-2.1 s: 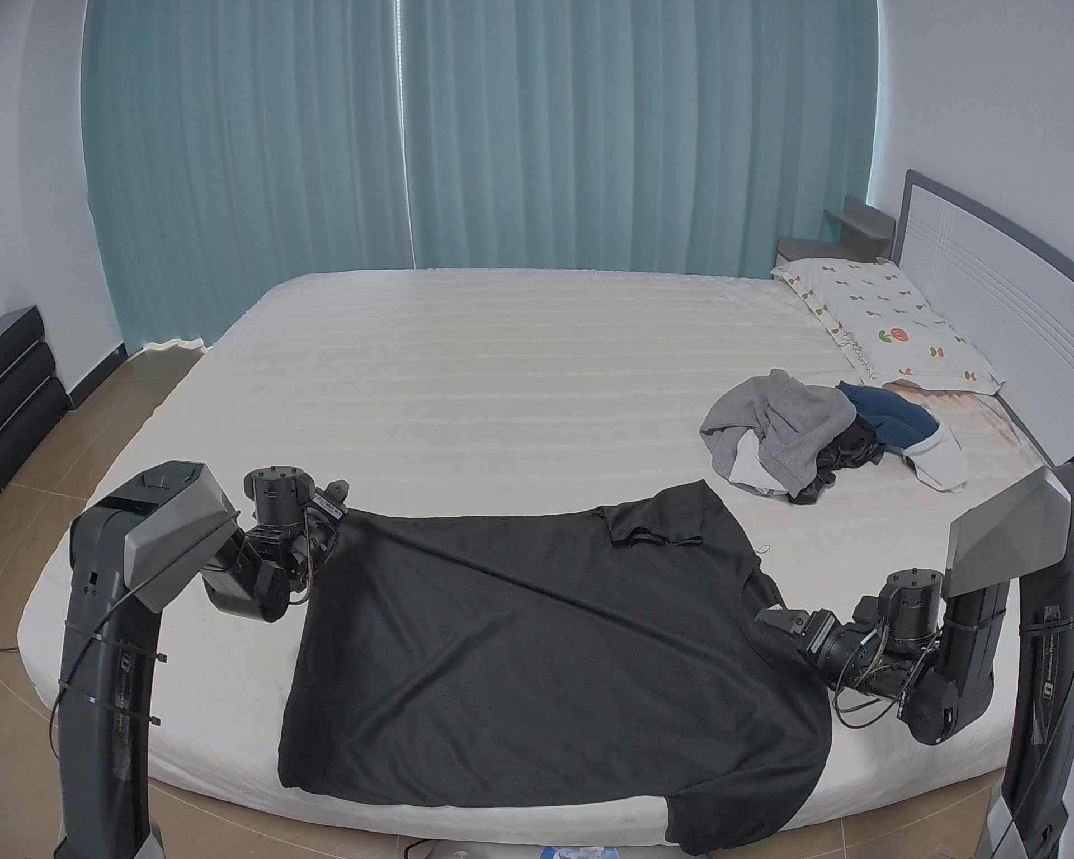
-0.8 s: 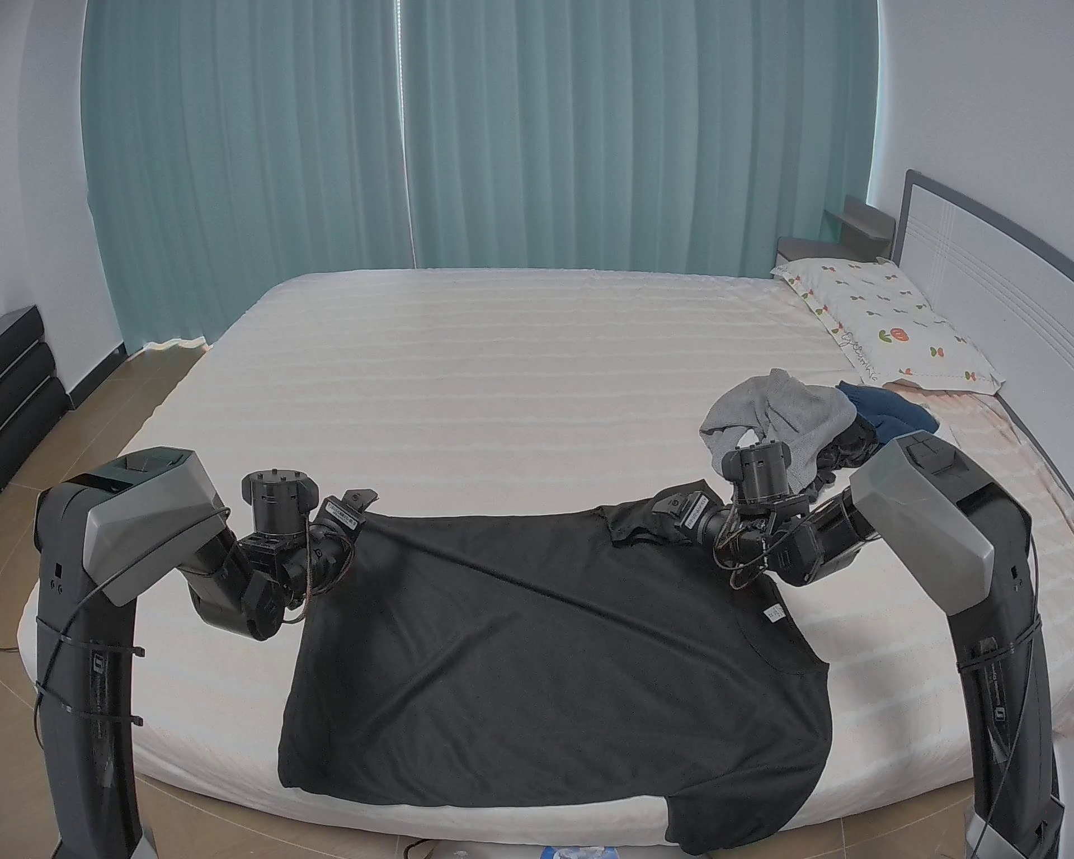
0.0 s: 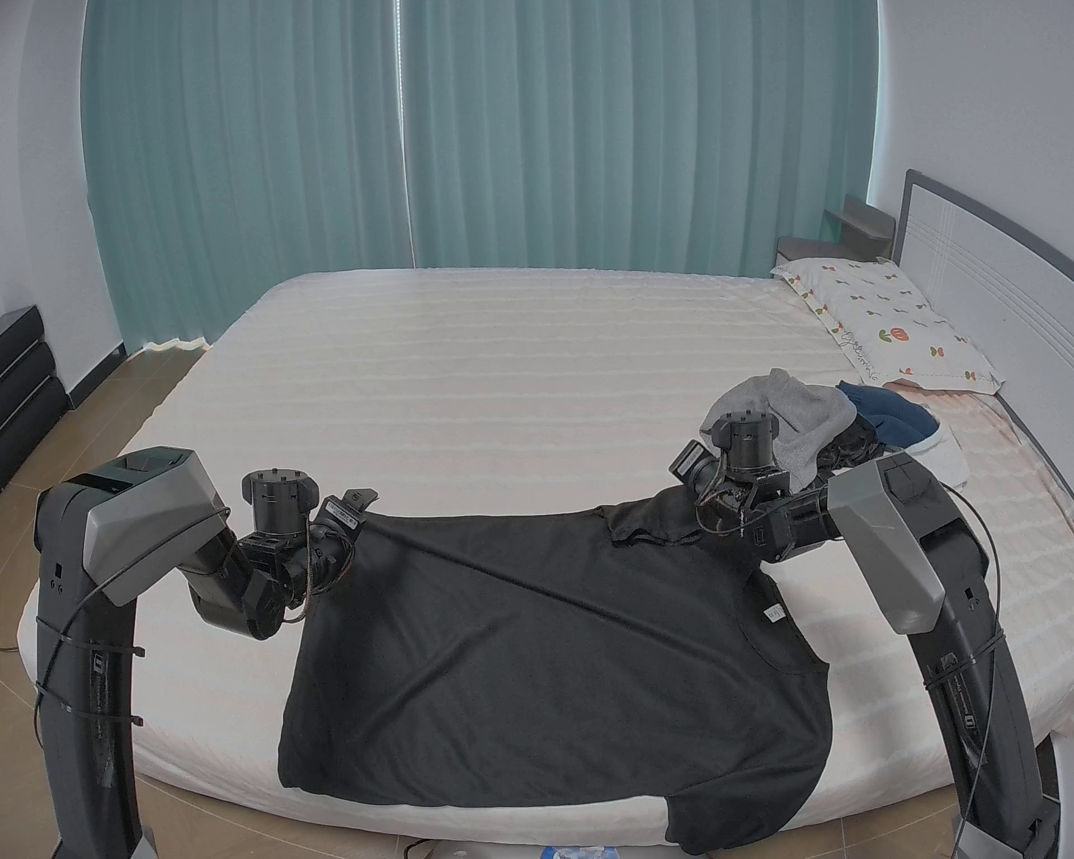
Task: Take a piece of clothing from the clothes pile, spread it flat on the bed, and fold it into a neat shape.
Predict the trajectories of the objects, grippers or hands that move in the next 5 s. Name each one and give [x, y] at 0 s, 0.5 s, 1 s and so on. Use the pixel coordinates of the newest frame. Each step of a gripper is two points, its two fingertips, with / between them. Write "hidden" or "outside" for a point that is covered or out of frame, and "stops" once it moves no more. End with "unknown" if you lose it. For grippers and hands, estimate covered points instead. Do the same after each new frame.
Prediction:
robot's left gripper: [344, 555]/[374, 498] [344, 554]/[374, 497] [344, 554]/[374, 497] [344, 554]/[373, 497] [344, 553]/[374, 497] [344, 553]/[374, 496] [344, 549]/[375, 493] [337, 533]/[369, 479] [336, 542]/[375, 495] [354, 527]/[363, 517] [348, 519]/[350, 516]
robot's right gripper: [693, 450]/[695, 452] [703, 465]/[706, 467] [665, 474]/[712, 508] [665, 493]/[711, 525] [684, 490]/[689, 494] [732, 414]/[735, 416] [705, 443]/[747, 471] [726, 471]/[771, 503] [734, 489]/[778, 523] [731, 495]/[775, 529] [743, 510]/[747, 513]

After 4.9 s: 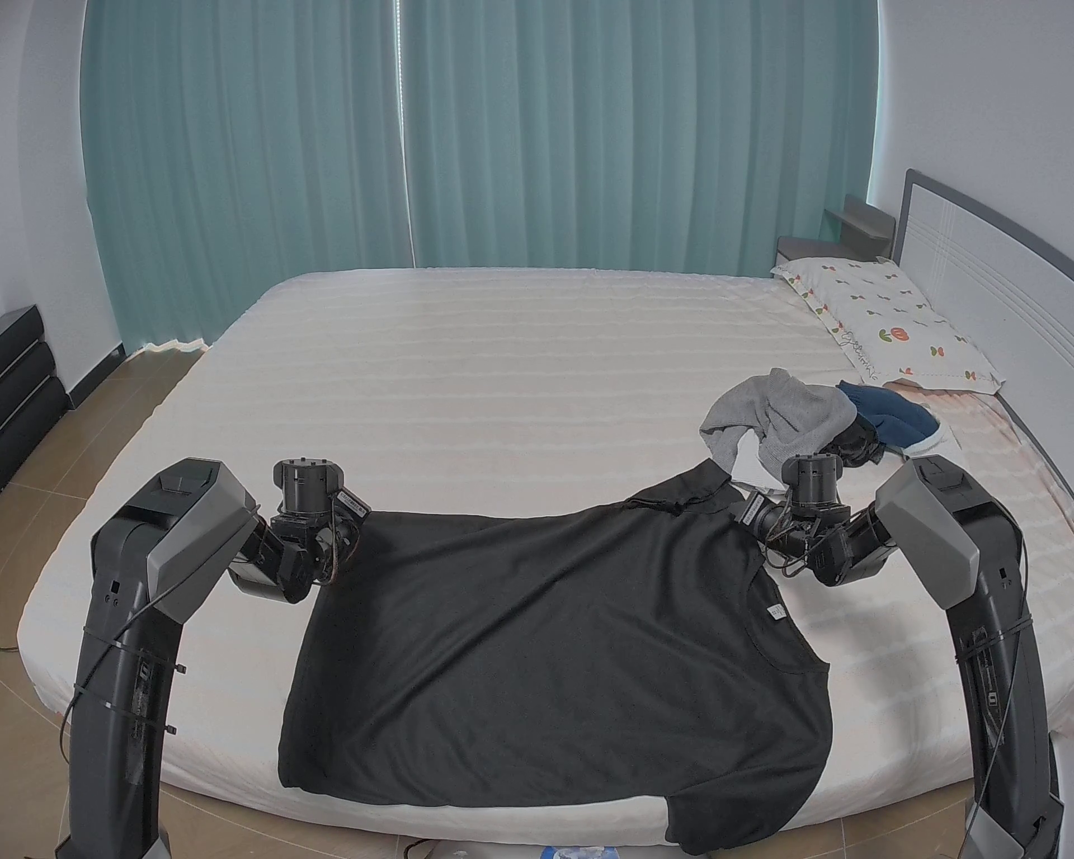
black T-shirt: [564, 658] [563, 653] [563, 649] [562, 646] [562, 647] [562, 648] [562, 648] [563, 625] [563, 603] [562, 591] [560, 590]
robot's left gripper: [348, 519]/[350, 516] [335, 490]/[336, 488] [305, 482]/[307, 479] [316, 497]/[318, 494] [304, 526]/[334, 473] [296, 527]/[327, 471] [289, 627]/[325, 568] [309, 693]/[343, 631] [296, 690]/[338, 640] [288, 715]/[339, 675] [305, 703]/[334, 684]
robot's right gripper: [737, 505]/[754, 518] [751, 473]/[754, 475] [757, 448]/[759, 449] [750, 469]/[752, 471] [730, 470]/[772, 501] [760, 505]/[804, 538] [802, 586]/[844, 621] [815, 645]/[851, 677] [806, 659]/[842, 689] [779, 657]/[818, 684] [778, 664]/[817, 693]

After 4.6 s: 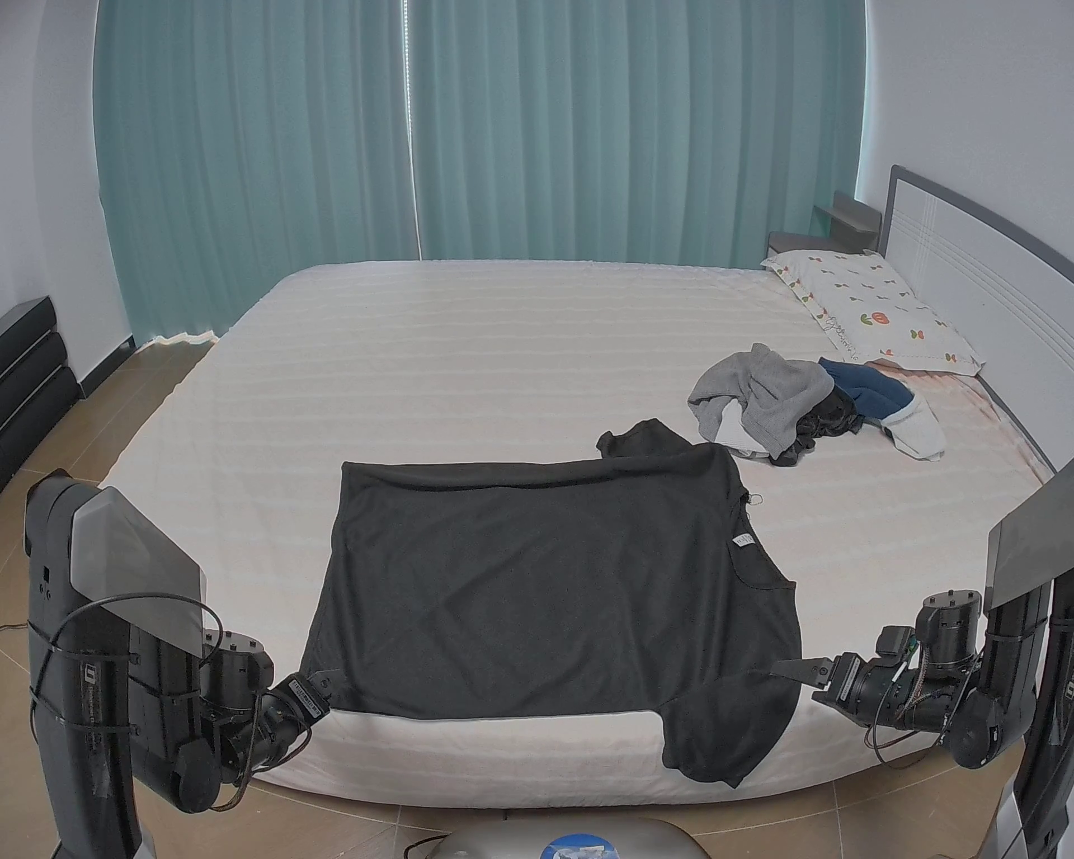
robot's left gripper: [289, 717]/[341, 678] [311, 699]/[321, 692] [295, 722]/[298, 720] [293, 718]/[296, 716] [292, 711]/[295, 708] [292, 711]/[295, 709] [292, 713]/[295, 711] [293, 705]/[296, 703] [298, 668]/[301, 666] stops
robot's right gripper: [777, 660]/[816, 688] [779, 664]/[817, 693] [785, 667]/[824, 695] [776, 667]/[817, 693] [777, 643]/[817, 669] [795, 671]/[798, 672] [823, 686]/[826, 688] [835, 651]/[837, 652] [824, 601]/[826, 603] [802, 598]/[839, 626] [790, 634]/[827, 652]

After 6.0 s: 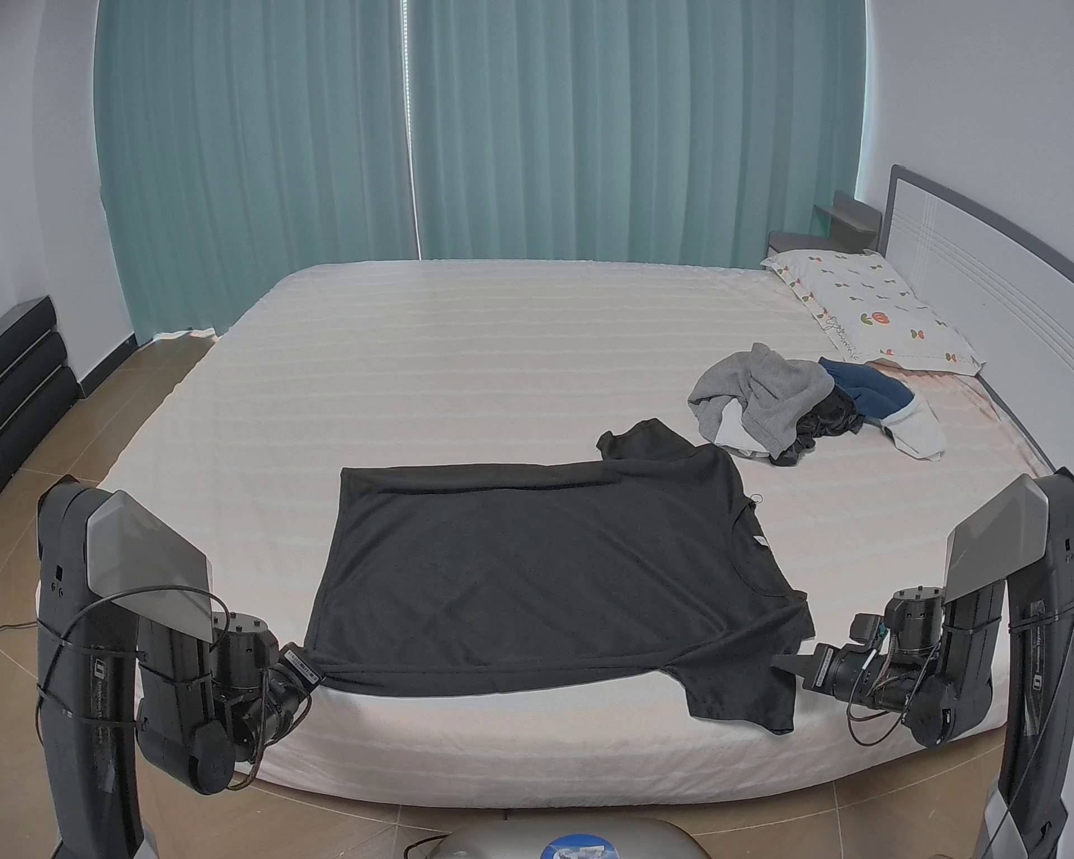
black T-shirt: [566, 572] [566, 574] [566, 582] [563, 586] [562, 592] [563, 599] [565, 610] [560, 615] stops
robot's left gripper: [303, 668]/[305, 666] [301, 670]/[304, 668] [291, 685]/[293, 683] [286, 709]/[289, 707] [284, 720]/[287, 718] [284, 729]/[288, 728] [281, 725]/[285, 724] [272, 748]/[275, 747] [280, 733]/[283, 732] [287, 721]/[290, 719] [288, 720]/[291, 718]
robot's right gripper: [779, 654]/[790, 658] [802, 673]/[804, 674] [815, 690]/[817, 690] [821, 700]/[824, 700] [831, 705]/[833, 705] [836, 722]/[838, 721] [848, 741]/[850, 740] [854, 743]/[856, 743] [849, 734]/[852, 733] [787, 672]/[832, 670] [780, 648]/[793, 649]

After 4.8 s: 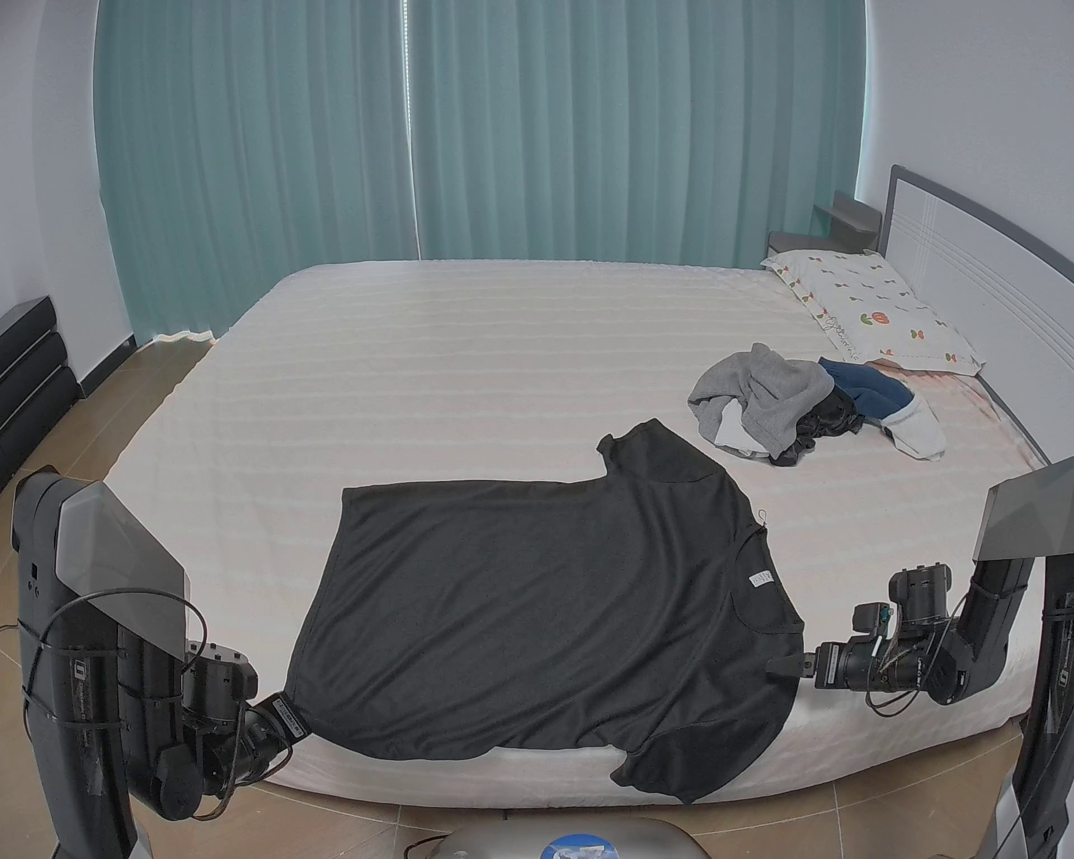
robot's right gripper: [770, 656]/[815, 660] [785, 603]/[788, 604] [773, 561]/[789, 565] [771, 597]/[815, 615] [754, 689]/[800, 689] [743, 701]/[792, 698] [746, 695]/[794, 692] [787, 698]/[789, 698] [812, 703]/[815, 703] [823, 730]/[826, 730] [838, 747]/[841, 746]

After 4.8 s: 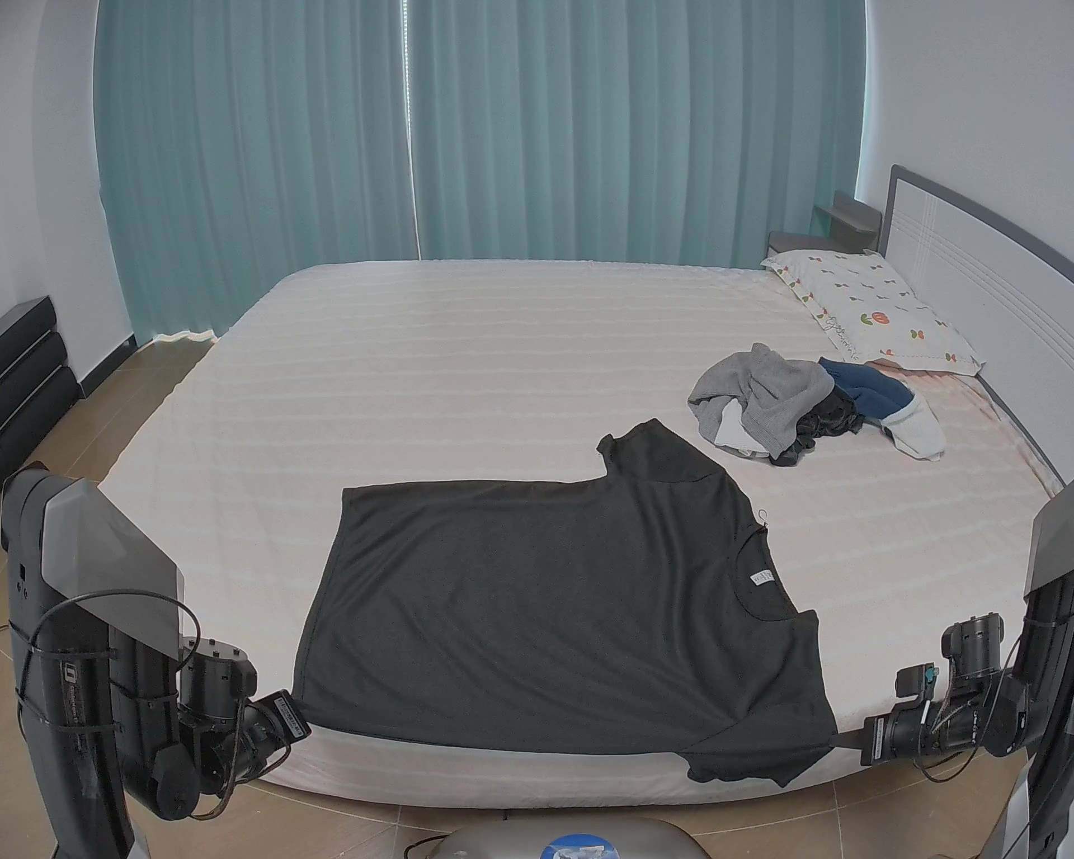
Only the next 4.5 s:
robot's left gripper: [281, 712]/[285, 711] [264, 727]/[268, 726] [253, 754]/[257, 753] [262, 708]/[266, 707] [279, 638]/[282, 635] [291, 615]/[294, 613] [304, 608]/[306, 605] [308, 610]/[311, 607] [289, 637]/[335, 589] [279, 622]/[314, 561]
robot's right gripper: [835, 736]/[838, 736] [841, 759]/[844, 758] [845, 776]/[848, 775] [847, 709]/[849, 708] [836, 627]/[838, 627] [818, 591]/[820, 591] [801, 583]/[803, 583] [790, 585]/[794, 586] [768, 572]/[812, 592] [805, 572]/[835, 619]

